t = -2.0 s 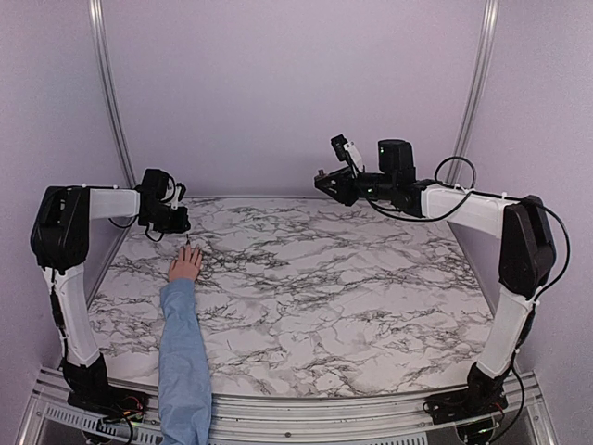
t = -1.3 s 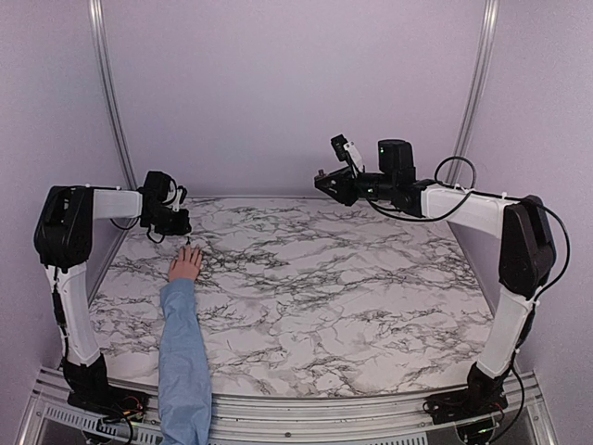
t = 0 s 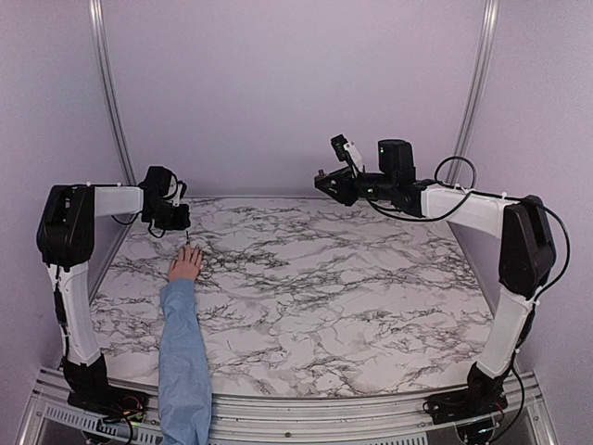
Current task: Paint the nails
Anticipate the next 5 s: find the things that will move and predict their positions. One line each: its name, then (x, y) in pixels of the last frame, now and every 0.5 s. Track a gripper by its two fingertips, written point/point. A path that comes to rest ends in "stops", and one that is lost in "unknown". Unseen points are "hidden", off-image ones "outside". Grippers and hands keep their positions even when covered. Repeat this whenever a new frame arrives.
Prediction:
red nail polish bottle: (322, 177) (322, 177) (322, 177) (322, 177) (322, 176) (324, 173) (333, 172) (337, 178) (327, 188) (315, 197) (312, 200)
white cap with brush: (186, 230) (184, 232) (186, 232) (187, 233) (188, 230) (186, 219) (187, 192) (208, 161) (244, 160) (283, 166) (297, 169)
robot's left gripper: (184, 224)/(187, 224) (182, 225)/(185, 225) (183, 227)/(187, 227) (185, 227)/(188, 227) (185, 226)/(189, 226) (185, 216)/(188, 216) (181, 188)/(184, 187) (204, 154)/(208, 154) (233, 145)/(236, 145) (284, 161)/(286, 162) (298, 163)/(301, 165)
robot's right gripper: (318, 184)/(321, 182) (318, 184)/(321, 182) (318, 184)/(321, 182) (318, 185)/(321, 182) (318, 185)/(321, 183) (319, 184)/(322, 182) (327, 177)/(331, 174) (335, 186)/(338, 182) (298, 205)/(301, 200) (304, 207)/(307, 201) (305, 210)/(307, 204)

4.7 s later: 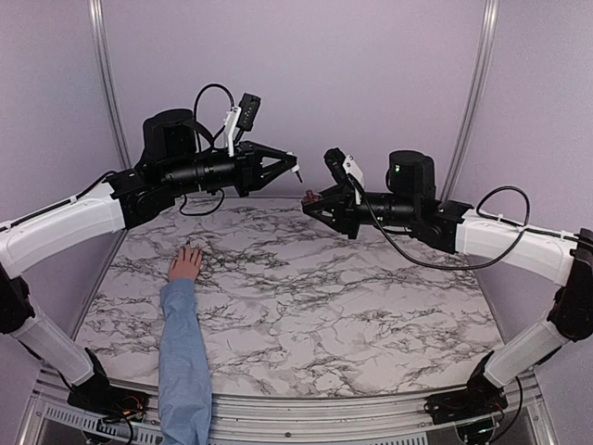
white cap with brush: (295, 167) (299, 171) (303, 175) (305, 182) (307, 184) (306, 182) (306, 183) (307, 188) stops
robot's left gripper: (291, 159)/(294, 161) (299, 165)/(302, 167) (300, 167)/(303, 169) (303, 173)/(306, 176) (304, 176)/(307, 179) (303, 172)/(307, 175) (305, 174)/(308, 177) (305, 182)/(308, 185) (307, 182)/(310, 185) (309, 179)/(312, 182) (309, 185)/(311, 190)

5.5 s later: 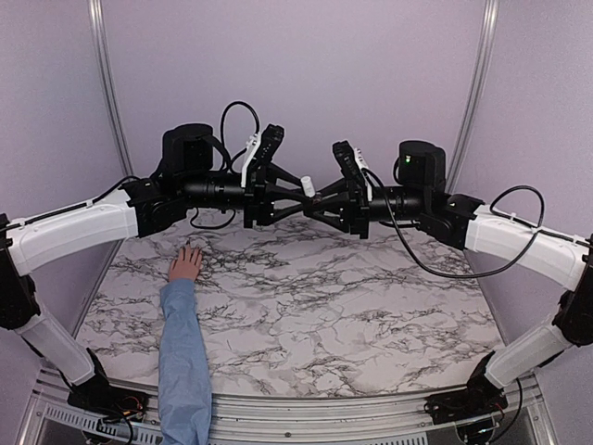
red nail polish bottle: (312, 201) (323, 172) (327, 168) (323, 173) (320, 173) (317, 172) (309, 174) (305, 174) (306, 168) (311, 157) (314, 159)
white cap with brush: (309, 188) (321, 159) (325, 156) (321, 161) (317, 161) (314, 160) (306, 161) (301, 160) (302, 154) (308, 144) (311, 147)
robot's left gripper: (310, 190)/(312, 204) (289, 164)/(300, 172) (299, 149)/(313, 150) (308, 151)/(320, 151) (313, 157)/(321, 157) (315, 159)/(320, 160) (308, 163)/(310, 165) (305, 166)/(304, 170) (291, 152)/(295, 161) (289, 145)/(303, 148) (298, 142)/(314, 144)
robot's right gripper: (305, 210)/(306, 203) (315, 179)/(319, 173) (320, 171)/(326, 167) (313, 179)/(320, 175) (312, 178)/(318, 174) (310, 179)/(315, 175) (300, 184)/(303, 178) (296, 191)/(296, 184) (296, 177)/(298, 171) (306, 160)/(311, 155) (306, 167)/(313, 162)

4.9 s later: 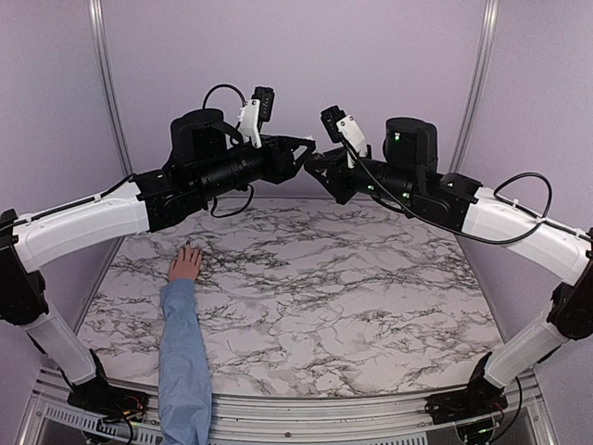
red nail polish bottle: (314, 159) (314, 161) (312, 164) (305, 169) (300, 170) (302, 157) (312, 146) (318, 153) (315, 159) (312, 164) (306, 171)
white cap with brush: (310, 146) (311, 150) (309, 152) (303, 156) (297, 155) (299, 143) (309, 132) (314, 141) (313, 147) (309, 152) (304, 159)
robot's left gripper: (298, 144)/(314, 145) (305, 141)/(313, 142) (309, 144)/(313, 145) (304, 147)/(306, 149) (299, 142)/(298, 146) (281, 136)/(281, 143) (260, 127)/(272, 129) (287, 139)/(303, 141) (301, 139)/(314, 139) (310, 143)/(313, 143) (304, 149)/(306, 150)
robot's right gripper: (306, 166)/(313, 161) (306, 170)/(312, 165) (304, 173)/(310, 168) (296, 178)/(299, 172) (290, 178)/(289, 171) (292, 167)/(292, 159) (304, 151)/(309, 146) (310, 162)/(317, 157) (308, 168)/(315, 163) (307, 169)/(313, 164) (298, 177)/(302, 171)

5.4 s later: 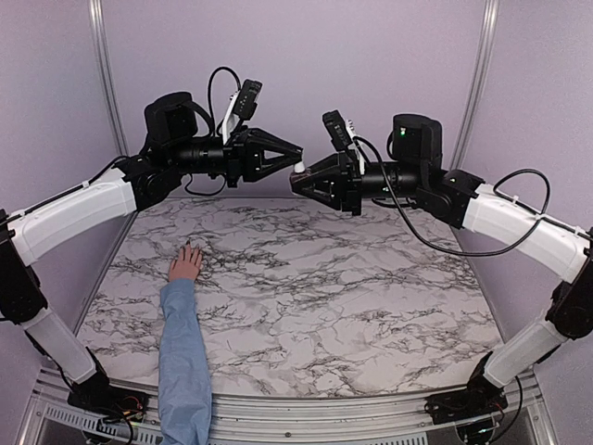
red nail polish bottle: (301, 177) (300, 176) (306, 166) (315, 164) (313, 168) (311, 172) (306, 178) (301, 183) (298, 187) (297, 179) (312, 158)
white cap with brush: (299, 163) (297, 162) (302, 153) (311, 152) (310, 157) (308, 161) (303, 165) (298, 170) (295, 173) (293, 165) (309, 144)
robot's left gripper: (301, 156)/(301, 158) (296, 151)/(296, 156) (271, 128)/(280, 133) (289, 149)/(306, 151) (298, 152)/(311, 152) (305, 152)/(309, 152) (302, 153)/(305, 154) (300, 156)/(300, 159) (297, 161)/(296, 165) (295, 156)/(295, 163) (283, 151)/(292, 158)
robot's right gripper: (292, 187)/(293, 180) (292, 186)/(293, 180) (297, 174)/(301, 168) (308, 171)/(314, 166) (306, 180)/(312, 175) (305, 180)/(312, 174) (299, 183)/(304, 177) (292, 191)/(292, 185) (290, 198)/(289, 192) (289, 190)/(288, 184) (302, 162)/(307, 157)

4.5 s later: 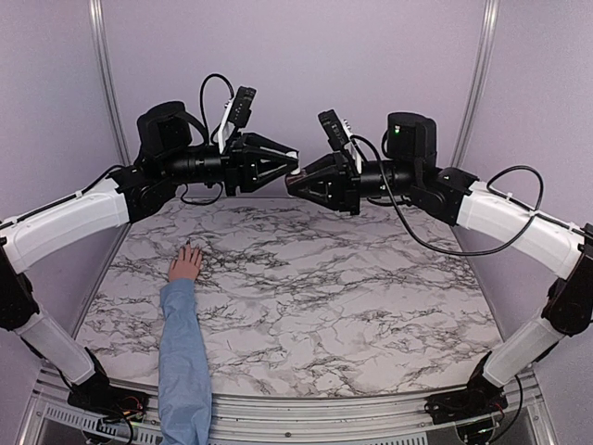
red nail polish bottle: (296, 179) (313, 156) (315, 158) (316, 164) (315, 168) (311, 167) (305, 170) (301, 176) (298, 182) (305, 171) (309, 174)
white cap with brush: (293, 164) (310, 143) (313, 146) (313, 152) (312, 157) (307, 155) (302, 158) (298, 163) (294, 167) (303, 158) (306, 163)
robot's left gripper: (295, 154)/(295, 163) (283, 151)/(292, 157) (294, 149)/(309, 153) (302, 147)/(315, 149) (307, 151)/(314, 151) (308, 149)/(312, 150) (300, 150)/(303, 152) (299, 162)/(298, 165) (297, 161)/(294, 168) (266, 134)/(277, 138) (283, 153)/(300, 154)
robot's right gripper: (289, 189)/(288, 183) (303, 161)/(308, 156) (312, 163)/(320, 159) (310, 176)/(318, 171) (309, 174)/(316, 170) (306, 172)/(313, 167) (295, 176)/(300, 170) (291, 192)/(291, 186) (289, 194)/(288, 188) (299, 177)/(303, 172) (303, 181)/(310, 177)

